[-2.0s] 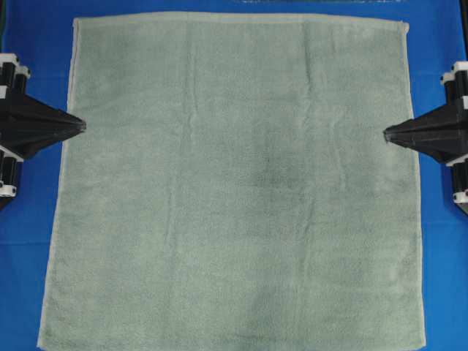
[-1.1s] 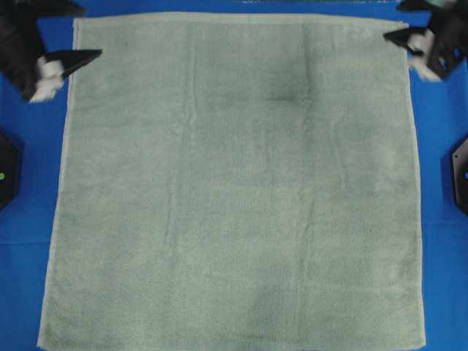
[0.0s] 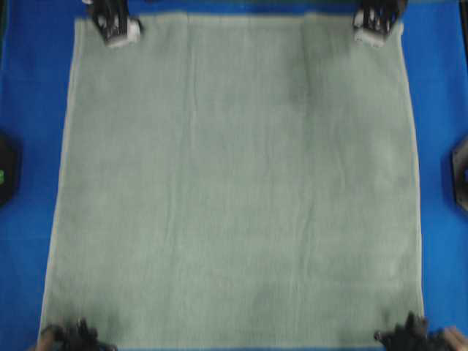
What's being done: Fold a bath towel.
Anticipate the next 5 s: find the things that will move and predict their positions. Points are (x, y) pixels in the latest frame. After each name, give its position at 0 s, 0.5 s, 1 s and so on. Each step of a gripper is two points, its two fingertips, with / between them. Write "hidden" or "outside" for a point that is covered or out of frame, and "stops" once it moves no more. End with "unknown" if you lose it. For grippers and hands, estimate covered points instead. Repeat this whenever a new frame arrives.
pale green bath towel: (235, 184) (235, 184) (235, 179) (235, 205) (235, 236) (234, 250) (234, 259) stops
robot's left gripper: outside/(143, 33) (137, 24)/(138, 30) (116, 5)/(117, 11) (114, 76)/(115, 83) (113, 234)/(113, 241) (105, 338)/(104, 346) (110, 345)/outside (116, 312)/outside (93, 179)/(99, 226) (93, 148)/(99, 191) (99, 153)/(104, 188)
robot's right gripper: (353, 31)/outside (356, 26)/(360, 13) (370, 7)/outside (371, 86)/(377, 72) (387, 254)/(391, 238) (381, 348)/(385, 330) outside/(389, 342) outside/(398, 315) (392, 232)/(413, 192) (382, 197)/(399, 160) (372, 192)/(387, 159)

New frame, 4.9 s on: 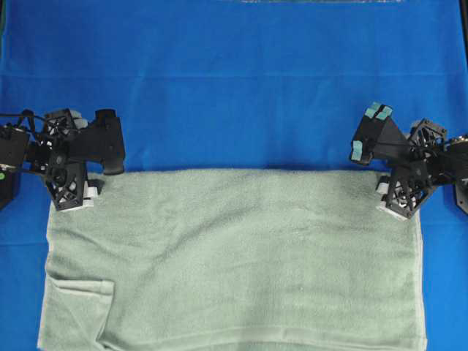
pale green bath towel: (234, 261) (234, 261) (232, 251) (234, 213) (260, 165) (264, 177) (316, 203) (263, 183) (238, 178) stops
robot's left gripper: (97, 149)/(103, 187) (103, 177)/(103, 184) (84, 155)/(85, 163) (63, 169)/(64, 179) (111, 276)/(111, 288) (147, 307)/(147, 320) (163, 350)/outside (112, 229)/(115, 239) (69, 187)/(73, 195) (57, 163)/(77, 205) (53, 158)/(74, 199)
robot's right gripper: (373, 192)/(389, 158) (374, 184)/(381, 169) (374, 172)/(381, 155) (393, 142)/(402, 120) outside outside (465, 25)/outside (335, 14)/outside (293, 6)/outside (321, 27)/outside (375, 70)/(406, 36)

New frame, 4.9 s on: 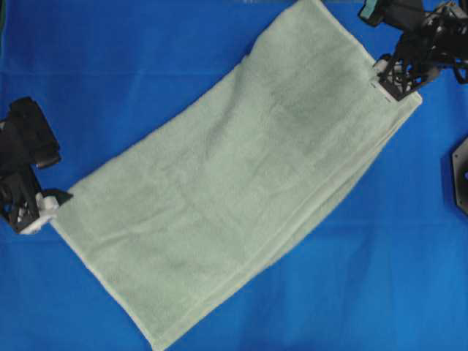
pale green bath towel: (237, 177) (237, 177) (237, 177) (234, 178) (226, 183) (217, 189) (208, 196) (203, 200) stops
robot's left gripper: (53, 159)/(74, 200) (53, 158)/(75, 200) (53, 158)/(74, 199) (54, 159)/(76, 200) (54, 159)/(76, 200) (57, 160)/(77, 202) (59, 162)/(79, 203) (62, 162)/(79, 205) (89, 180)/(86, 231) (112, 266)/(76, 309) (147, 269)/(114, 303)
robot's right gripper: (373, 71)/(404, 37) (362, 79)/(390, 48) (363, 82)/(389, 57) (377, 82)/(391, 70) (401, 80)/(418, 69) (281, 170)/(292, 152) (229, 202)/(239, 183) (226, 210)/(246, 175) (237, 205)/(259, 163) (255, 172)/(279, 133) (260, 171)/(283, 133)

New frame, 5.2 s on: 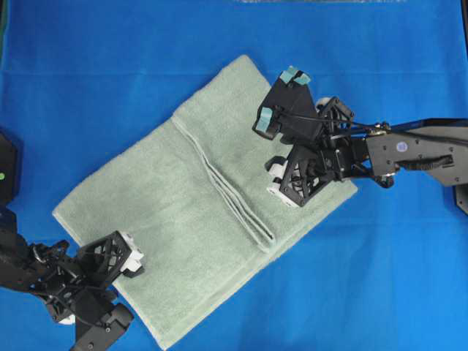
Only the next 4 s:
pale green bath towel: (203, 200) (203, 199) (214, 186) (255, 159) stops
robot's left gripper: (147, 267)/(115, 298) (132, 268)/(125, 274) (144, 225)/(136, 231) (287, 135)/(278, 137) (301, 146)/(293, 151) (327, 111)/(301, 151) (253, 110)/(245, 157) (124, 97)/(120, 153) unknown
robot's right gripper: (260, 171)/(284, 132) (261, 174)/(284, 134) (300, 184)/(323, 144) (351, 170)/(375, 131) (361, 162)/(384, 122) (359, 163)/(382, 123) (333, 154)/(351, 106) (355, 131)/(371, 74) unknown

